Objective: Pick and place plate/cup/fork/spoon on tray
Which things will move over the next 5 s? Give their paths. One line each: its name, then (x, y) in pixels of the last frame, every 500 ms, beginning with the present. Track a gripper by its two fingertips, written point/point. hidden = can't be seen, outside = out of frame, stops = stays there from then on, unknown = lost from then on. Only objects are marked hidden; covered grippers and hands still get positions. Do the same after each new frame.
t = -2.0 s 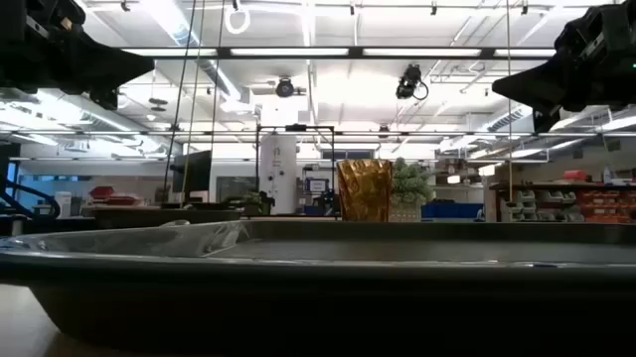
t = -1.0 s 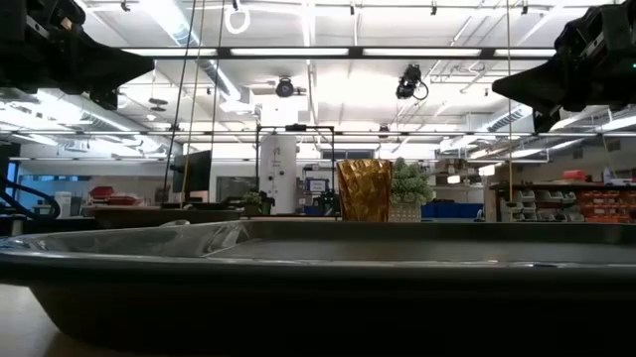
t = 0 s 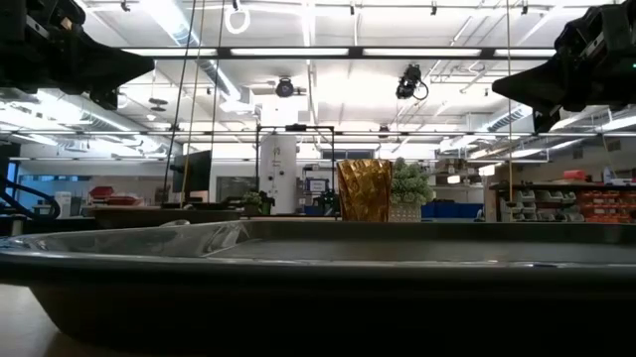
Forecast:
robot's left gripper: (152, 65)/(152, 65) (152, 59)/(152, 59) (154, 56)/(153, 56) (154, 34)/(154, 34) (152, 25)/(152, 25) (146, 11)/(144, 8) (146, 11)/(145, 9) (147, 15)/(146, 13) (149, 21)/(148, 19) stops
robot's right gripper: (492, 89)/(492, 90) (490, 81)/(490, 81) (494, 55)/(494, 56) (493, 45)/(493, 45) (456, 65)/(456, 65) (422, 75)/(422, 75) (399, 84)/(399, 84) (385, 98)/(386, 99) (376, 111)/(380, 115) (357, 114)/(362, 117) (359, 133)/(362, 134)

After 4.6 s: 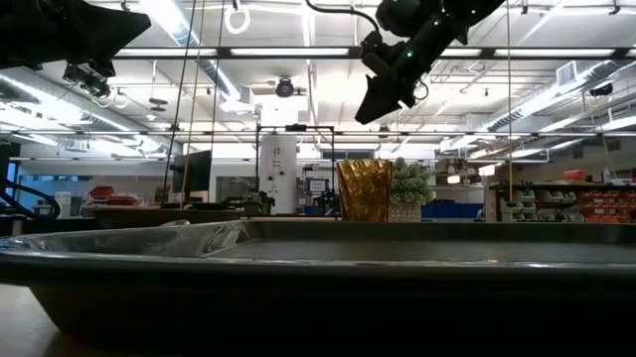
amber textured cup: (365, 194) (365, 194) (365, 194) (365, 194) (365, 194) (365, 194) (372, 193) (378, 194) (388, 192) (411, 176) (430, 145)
robot's right gripper: (357, 117)/(362, 119) (359, 139)/(362, 141) (360, 148)/(363, 150) (362, 154)/(364, 155) (367, 164)/(370, 166) (375, 168)/(378, 170) (380, 170)/(381, 171) (380, 170)/(380, 170) (389, 165)/(389, 165) (408, 149)/(408, 150) (428, 124)/(428, 125)

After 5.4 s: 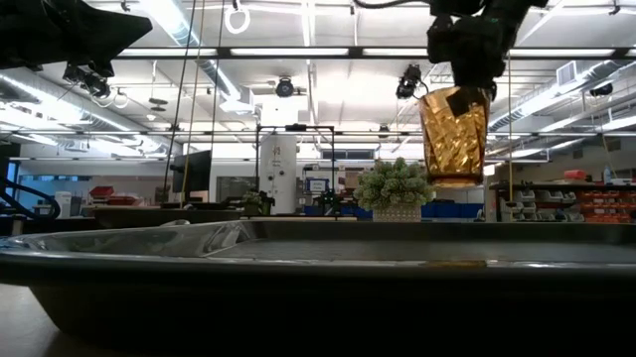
amber textured cup: (455, 137) (505, 144) (555, 160) (594, 162) (595, 187) stops
robot's left gripper: (151, 25)/(150, 23) (151, 25)/(150, 23) (151, 25)/(150, 23) (151, 25)/(150, 23) (151, 25)/(150, 23) (151, 25)/(150, 23) (151, 25)/(150, 23) (157, 50)/(157, 47) (167, 92)/(167, 86) (169, 127)/(171, 120) (172, 148)/(176, 145)
robot's right gripper: (451, 118)/(451, 118) (496, 126)/(496, 126) (542, 140)/(543, 140) (568, 138)/(567, 138) (569, 156)/(569, 156) (585, 159)/(584, 161) (551, 105)/(550, 112) (457, 90)/(460, 95) (384, 101)/(388, 107) (339, 102)/(341, 105) (357, 98)/(358, 100)

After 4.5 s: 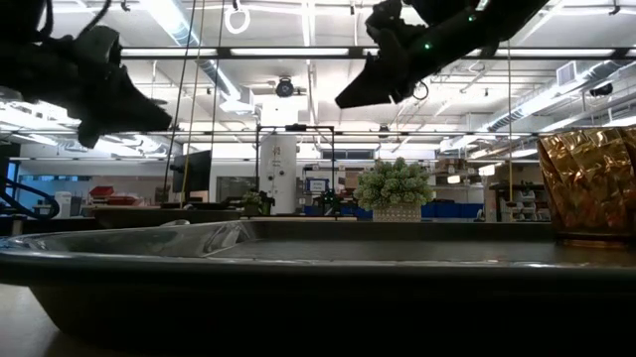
robot's left gripper: (169, 127)/(171, 120) (172, 148)/(176, 145) (182, 172)/(188, 170) (199, 170)/(206, 170) (190, 185)/(206, 184) (192, 189)/(208, 189) (194, 189)/(210, 189) (189, 187)/(207, 185) (206, 170)/(219, 168) (201, 175)/(213, 173) (203, 175)/(215, 173)
robot's right gripper: (339, 102)/(341, 105) (357, 98)/(358, 100) (375, 102)/(374, 105) (375, 102)/(374, 104) (379, 106)/(377, 109) (380, 106)/(377, 109) (380, 106)/(377, 109) (380, 107)/(378, 110) (381, 108)/(378, 111) (377, 102)/(375, 105) (377, 101)/(375, 105)

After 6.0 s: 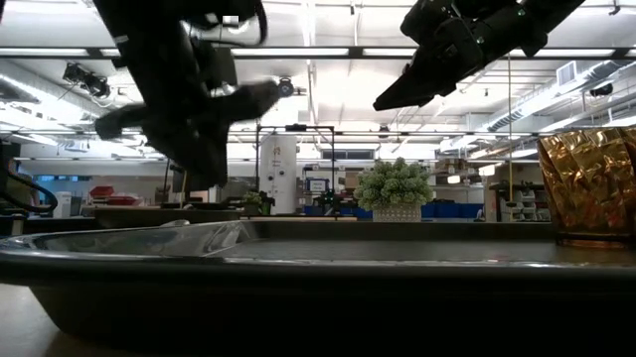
robot's left gripper: (215, 191)/(225, 190) (200, 223)/(217, 225) (172, 180)/(185, 185) (159, 167)/(162, 168) (134, 186)/(139, 188) (159, 194)/(165, 195) (169, 196)/(177, 196) (161, 202)/(173, 204) (156, 200)/(168, 203) (157, 199)/(168, 203) (198, 204)/(205, 206)
robot's right gripper: (379, 103)/(376, 107) (377, 98)/(375, 102) (377, 97)/(374, 101) (375, 93)/(372, 97) (374, 90)/(371, 95) (374, 86)/(370, 90) (372, 81)/(369, 86) (372, 82)/(369, 88) (372, 79)/(368, 85) (370, 71)/(367, 78) (371, 73)/(368, 79)

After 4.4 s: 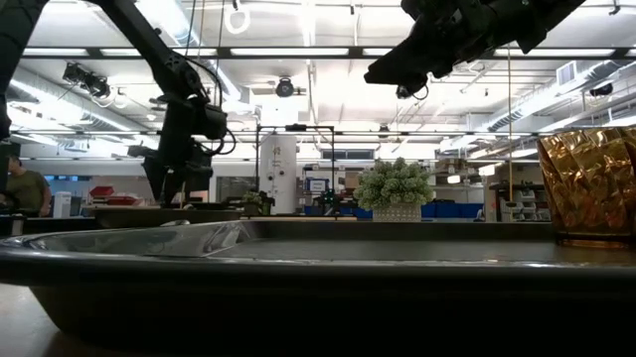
dark brown plate: (168, 218) (168, 218) (176, 214) (185, 216) (188, 219) (189, 219) (189, 219) (189, 219) (191, 219) (196, 219) (207, 219)
robot's left gripper: (156, 198)/(166, 202) (191, 203)/(198, 205) (214, 225)/(220, 228) (240, 227)/(247, 230) (234, 211)/(239, 212) (194, 207)/(201, 206) (164, 199)/(173, 197) (156, 201)/(167, 201) (159, 212)/(169, 213) (162, 215)/(169, 215) (167, 214)/(168, 214)

